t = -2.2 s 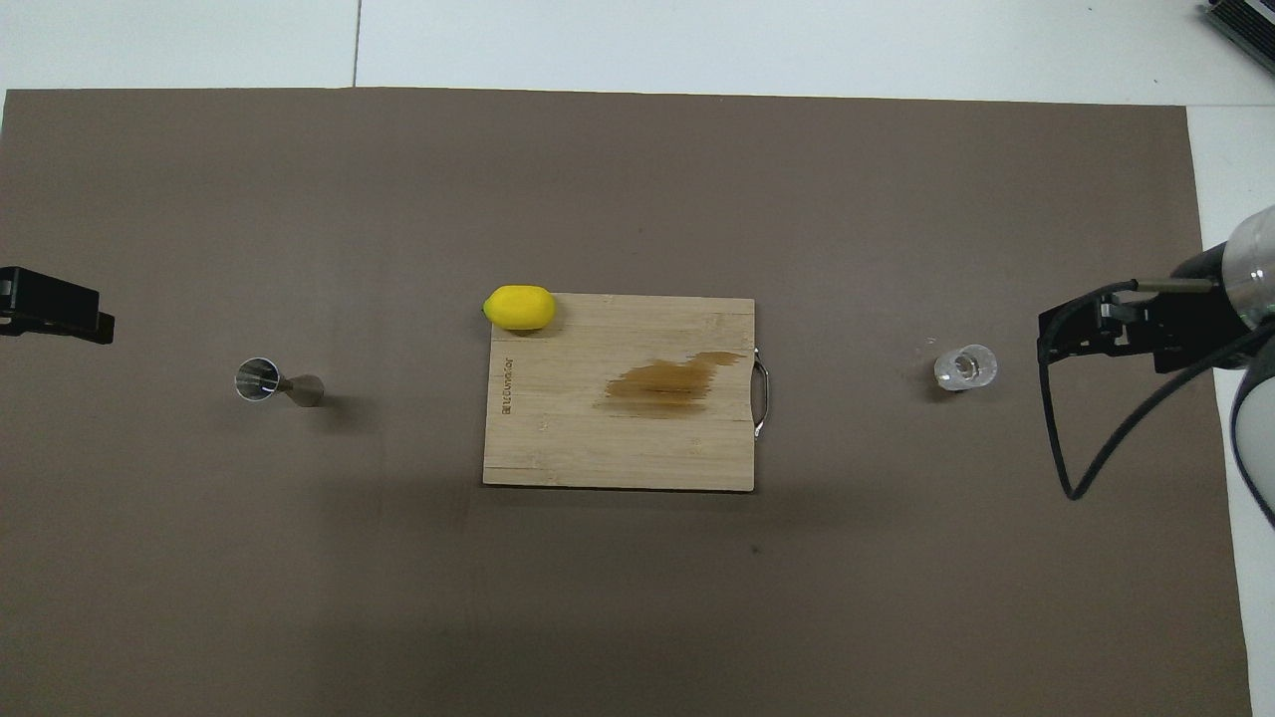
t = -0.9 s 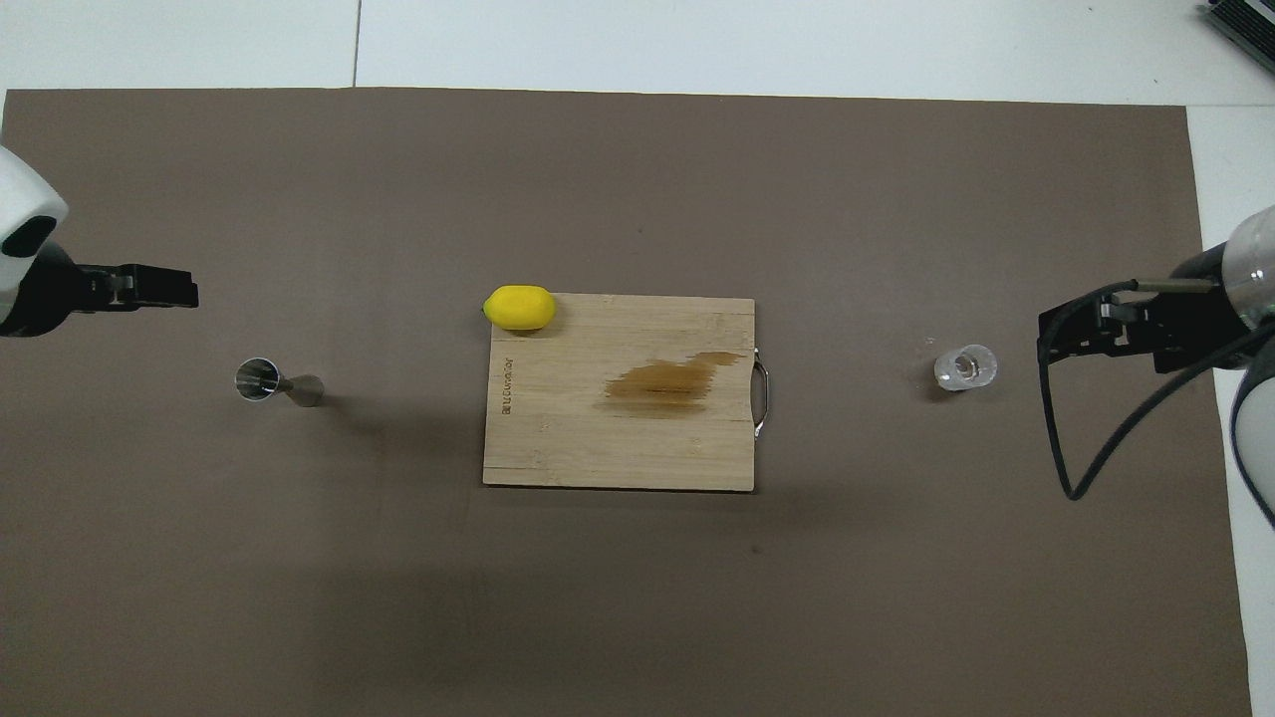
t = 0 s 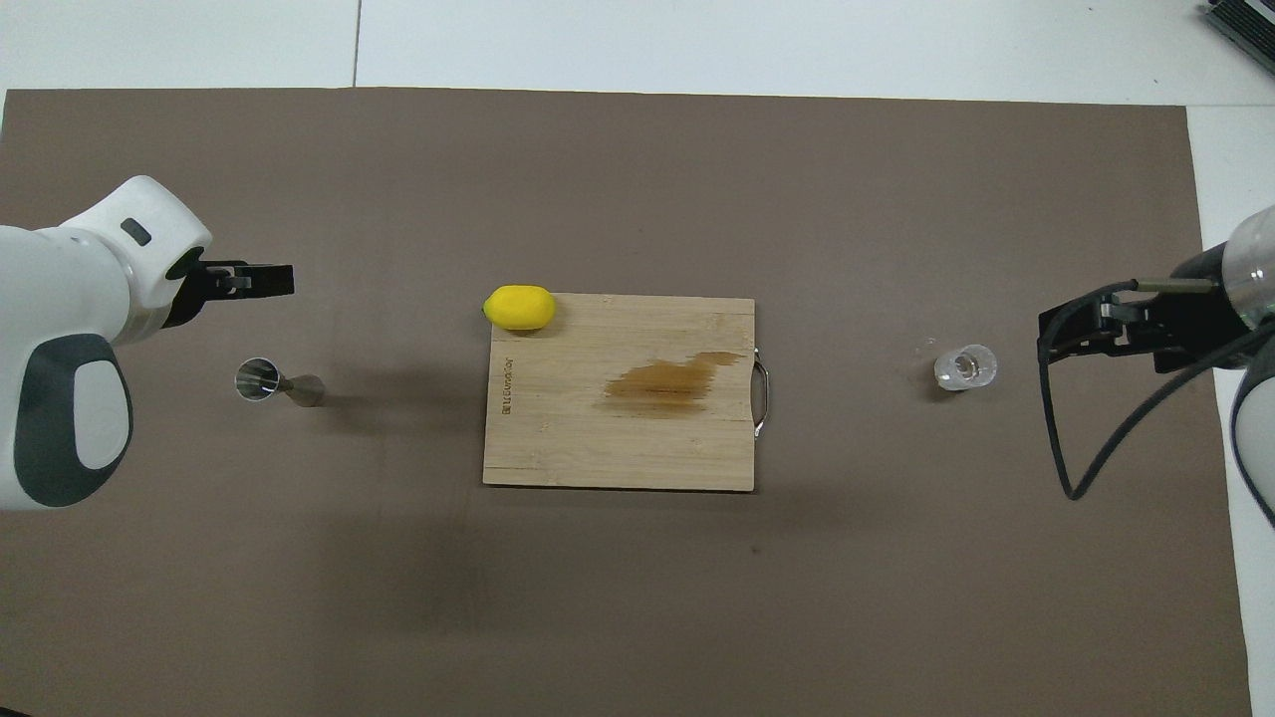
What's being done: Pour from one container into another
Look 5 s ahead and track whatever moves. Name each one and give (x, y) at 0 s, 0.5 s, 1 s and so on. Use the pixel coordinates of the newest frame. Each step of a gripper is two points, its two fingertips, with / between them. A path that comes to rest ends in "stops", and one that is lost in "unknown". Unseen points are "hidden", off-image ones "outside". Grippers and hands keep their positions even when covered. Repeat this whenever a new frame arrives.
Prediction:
robot's left gripper: (281, 273)/(197, 273) (307, 302)/(222, 297) (327, 310)/(243, 305) (321, 287)/(257, 268) (271, 304)/(238, 252) (262, 339)/(258, 272) (255, 400)/(263, 327) (263, 431)/(272, 355) (246, 415)/(246, 340) (260, 421)/(256, 348) (264, 416)/(259, 349)

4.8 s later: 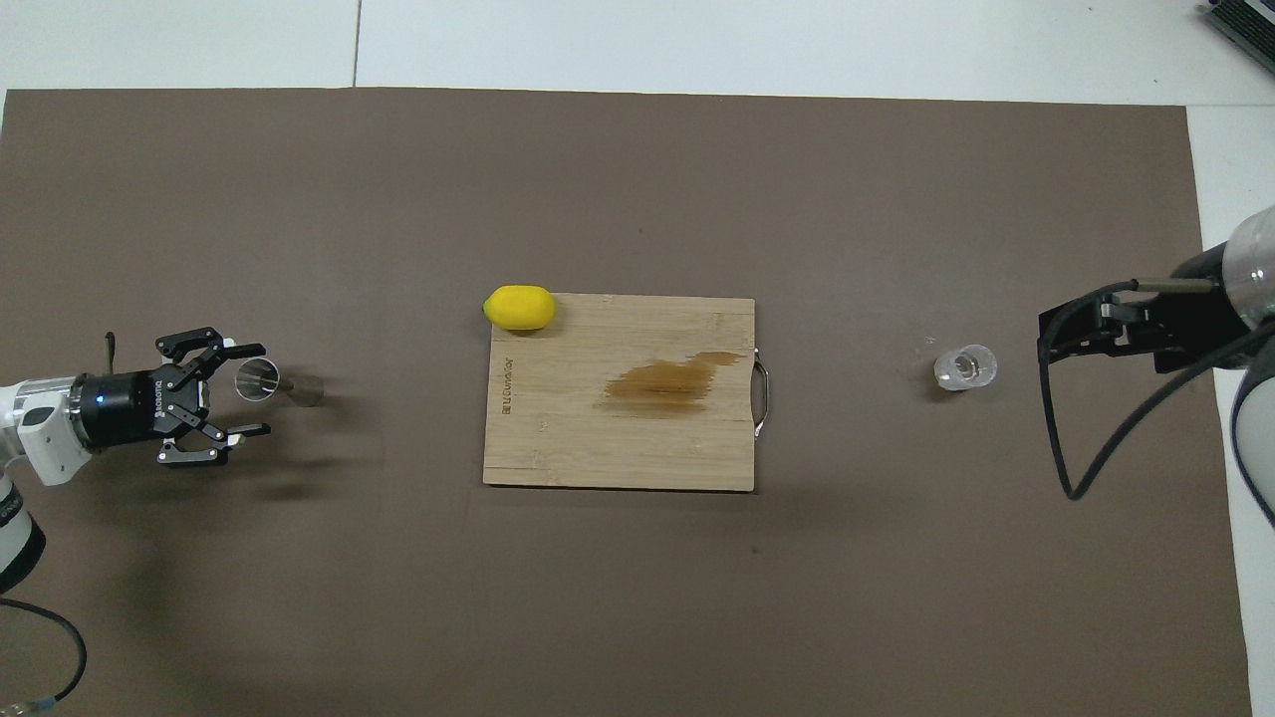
metal jigger: (279, 384) (279, 384) (279, 384) (287, 376) (411, 361) (500, 357) (593, 353) (639, 364) (648, 383) stops
robot's left gripper: (263, 421)/(259, 350) (266, 413)/(262, 351) (271, 400)/(268, 361) (277, 391)/(276, 351) (405, 371)/(410, 331) (525, 364)/(525, 325) (631, 364)/(623, 324) (658, 381)/(647, 342) (663, 395)/(652, 356) (648, 408)/(627, 335) (549, 389)/(535, 314)
robot's right gripper: (1157, 359)/(1046, 351) (1157, 359)/(1046, 351) (1157, 359)/(1046, 351) (1157, 359)/(1046, 351) (1158, 359)/(1047, 351) (1168, 360)/(1057, 347) (1169, 365)/(1065, 319) (1138, 378)/(1071, 300) (1080, 370)/(1052, 286) (1057, 372)/(1045, 296) (1014, 387)/(1010, 317)

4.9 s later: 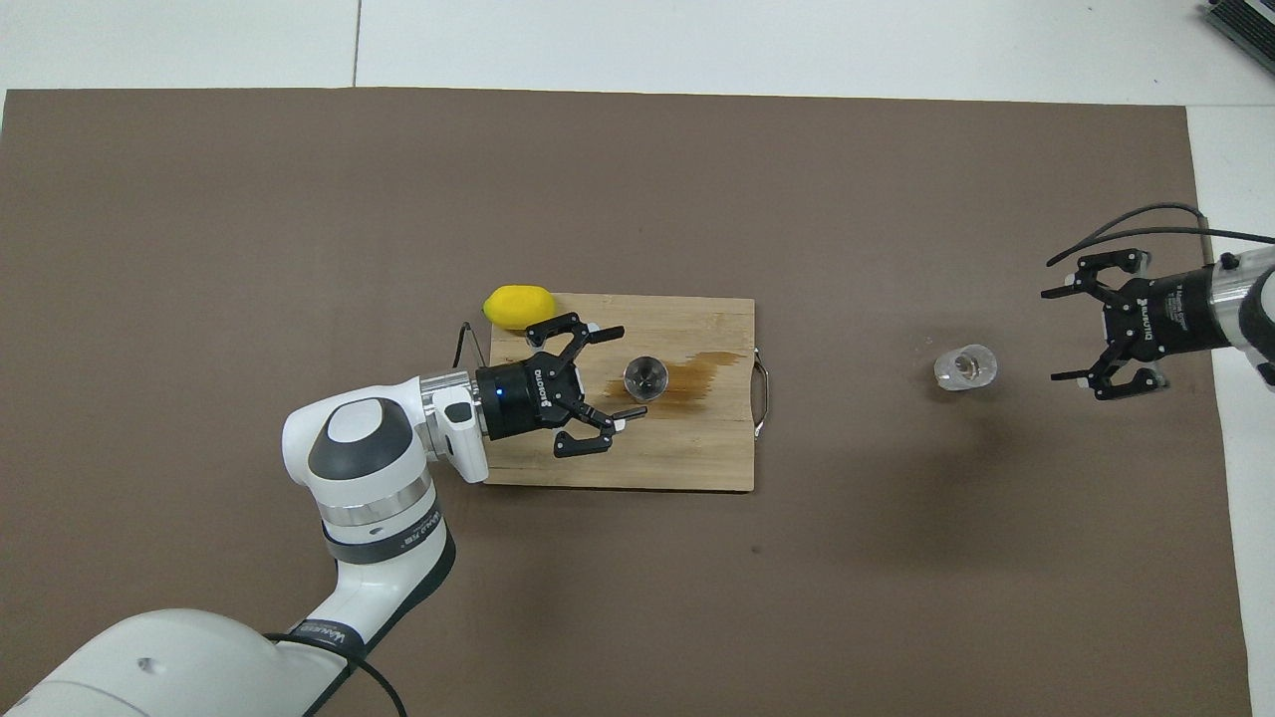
small clear glass: (966, 368) (966, 368) (966, 368) (966, 361) (967, 351) (940, 340) (868, 336) (795, 331) (731, 329) (698, 361) hidden
robot's left gripper: (589, 391)/(572, 317) (450, 396)/(446, 318) (256, 398)/(271, 317) (104, 357)/(144, 278) (79, 331)/(131, 247) (94, 330)/(121, 223) (185, 333)/(134, 250) (204, 308)/(106, 284) (153, 298)/(49, 285) (120, 332)/(10, 319) (128, 373)/(12, 371)
robot's right gripper: (1036, 383)/(1030, 311) (982, 392)/(983, 326) (964, 393)/(968, 328) (948, 385)/(952, 325) (944, 367)/(948, 331) (928, 355)/(931, 317) (844, 360)/(841, 320) (780, 358)/(776, 317) (719, 361)/(715, 318) (697, 384)/(688, 342) (693, 391)/(679, 350)

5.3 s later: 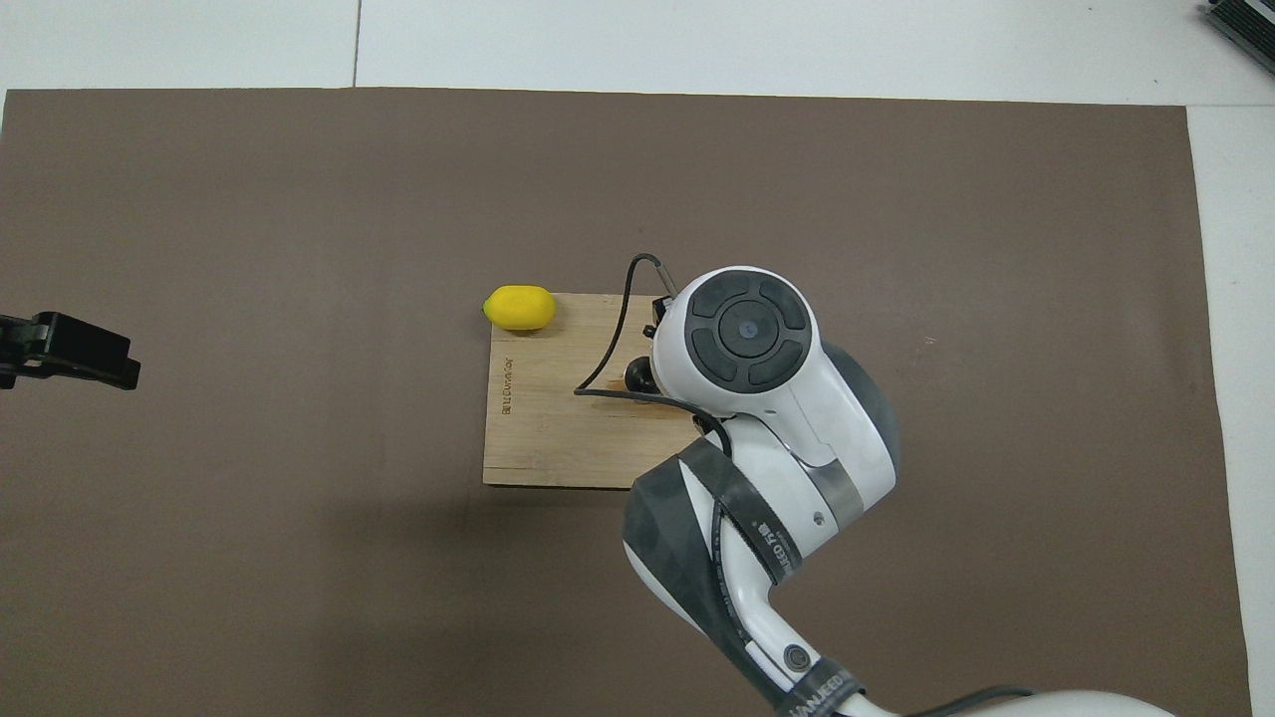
small clear glass: hidden hidden hidden hidden hidden hidden (691, 331) (781, 317) (883, 350) (920, 373) (929, 382)
robot's right gripper: (692, 391)/(676, 351) (692, 385)/(673, 347) (683, 384)/(661, 348) (682, 379)/(660, 343) (674, 382)/(656, 343) (670, 381)/(655, 341) (679, 367)/(666, 326) (764, 339)/(754, 298) (866, 376)/(857, 337) (908, 399)/(900, 363) (909, 402)/(901, 366)

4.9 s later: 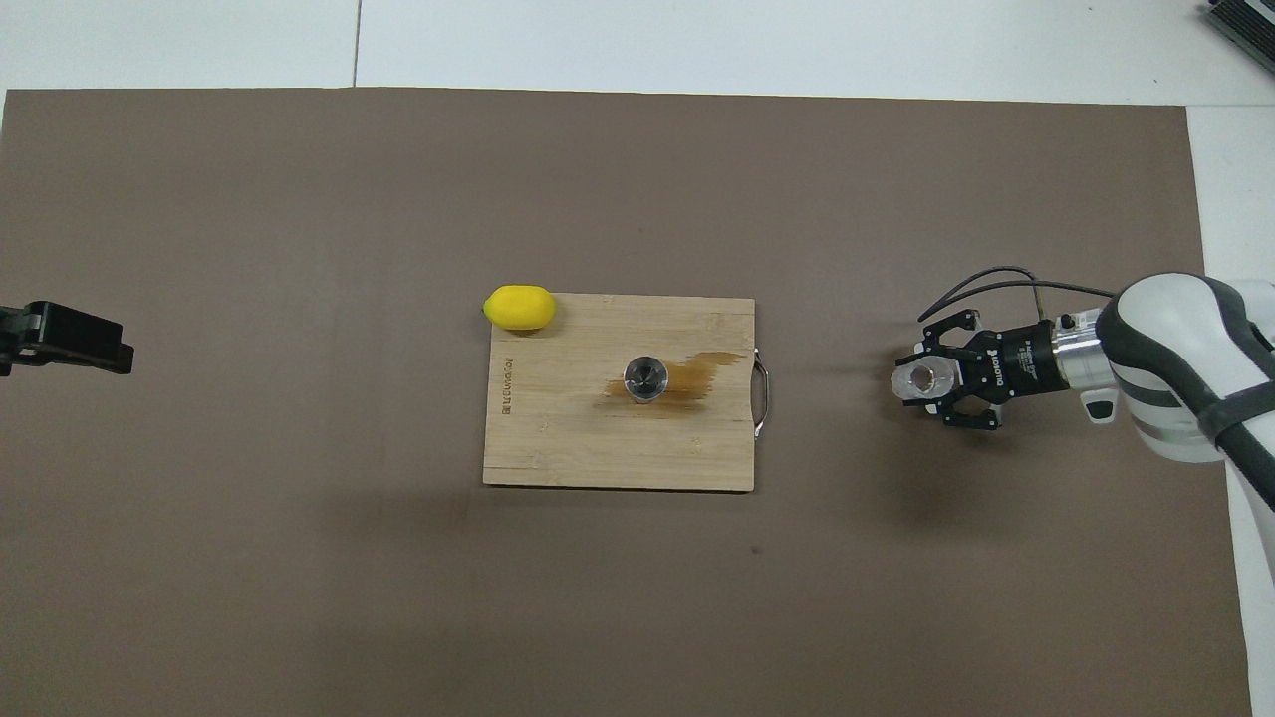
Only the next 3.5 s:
robot's right gripper: (905, 401)/(897, 365) (926, 407)/(919, 365) (980, 412)/(965, 338) (1053, 422)/(1008, 353) (1094, 363)/(1008, 332) (1119, 326)/(1014, 304) (1158, 352)/(1043, 336) (1160, 354)/(1045, 341)

